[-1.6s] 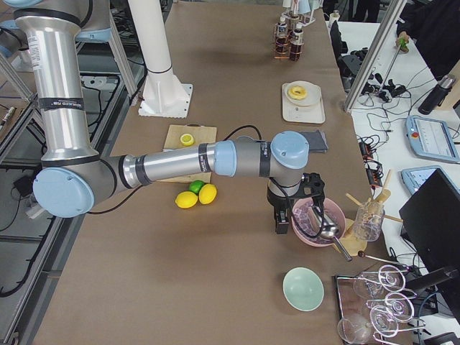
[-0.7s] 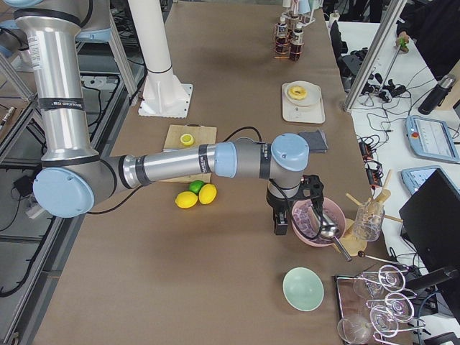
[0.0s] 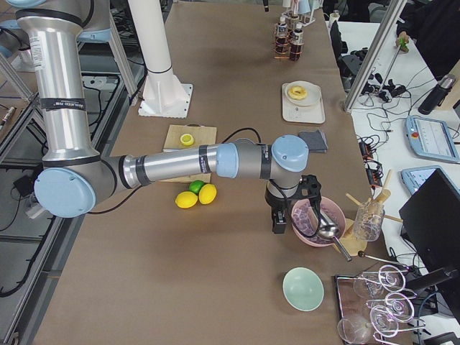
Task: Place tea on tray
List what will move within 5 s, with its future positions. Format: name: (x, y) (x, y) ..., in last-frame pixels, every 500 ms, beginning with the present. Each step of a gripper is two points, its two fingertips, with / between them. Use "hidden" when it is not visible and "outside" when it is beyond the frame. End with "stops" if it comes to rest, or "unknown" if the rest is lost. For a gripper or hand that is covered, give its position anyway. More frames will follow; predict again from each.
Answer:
tea bottle with white cap: (281, 35) (281, 35) (281, 35) (281, 35) (281, 35) (281, 35) (282, 27) (283, 18) (275, 17) (267, 15) (258, 32)
robot's left gripper: (268, 7)/(268, 13) (275, 11)/(276, 19) (280, 14)/(281, 22) (283, 17)/(283, 24) (283, 20)/(283, 24) (284, 20)/(283, 23) (285, 16)/(285, 18) (287, 1)/(287, 4) outside outside (258, 14)/(259, 17)

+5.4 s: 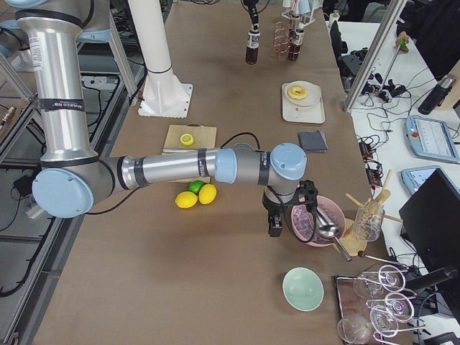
tea bottle with white cap: (252, 47) (248, 64) (244, 81) (238, 88) stops
robot's left gripper: (255, 28)/(256, 31) (251, 46)/(252, 50) (244, 64)/(246, 67) (239, 71)/(240, 75) (237, 72)/(238, 76) (238, 72)/(239, 76) (239, 67)/(241, 76) (243, 56)/(244, 65) (256, 46)/(255, 55) (262, 45)/(260, 54) (260, 37)/(257, 47)
robot's right gripper: (269, 206)/(272, 232) (267, 208)/(269, 234) (267, 209)/(269, 235) (266, 209)/(268, 235) (266, 209)/(268, 235) (265, 210)/(267, 236) (266, 211)/(268, 237) (269, 210)/(270, 236) (271, 208)/(273, 234) (277, 202)/(280, 228) (284, 172)/(288, 194)

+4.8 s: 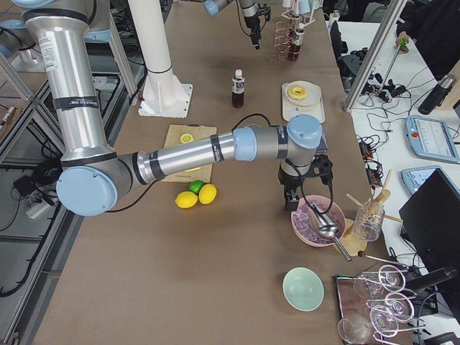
tea bottle with white cap: (238, 90) (238, 90) (238, 90) (238, 90) (238, 90) (238, 90) (238, 90) (238, 90) (238, 90) (238, 90) (252, 87)
robot's left gripper: (260, 41)/(258, 51) (261, 27)/(259, 37) (265, 11)/(261, 20) outside/(262, 3) outside stops
robot's right gripper: (284, 186)/(288, 210) (282, 137)/(285, 156) (275, 94)/(277, 109) (262, 86)/(264, 99) (253, 72)/(254, 85) (248, 59)/(248, 72) (246, 63)/(246, 75) (243, 65)/(243, 77) (240, 70)/(240, 80) (240, 73)/(240, 78) (245, 69)/(245, 73)

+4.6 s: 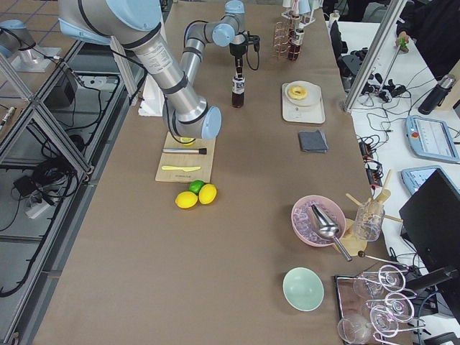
tea bottle with white cap: (238, 90) (254, 87) (271, 84) (292, 90) (305, 98) stops
robot's right gripper: (240, 74)/(240, 78) (248, 67)/(248, 71) (275, 64)/(275, 67) (303, 74)/(304, 78) (313, 82)/(313, 86) (312, 84)/(312, 88) (311, 83)/(311, 88) (309, 72)/(311, 83) (289, 70)/(290, 81) (278, 125)/(284, 135) (268, 197)/(276, 216)

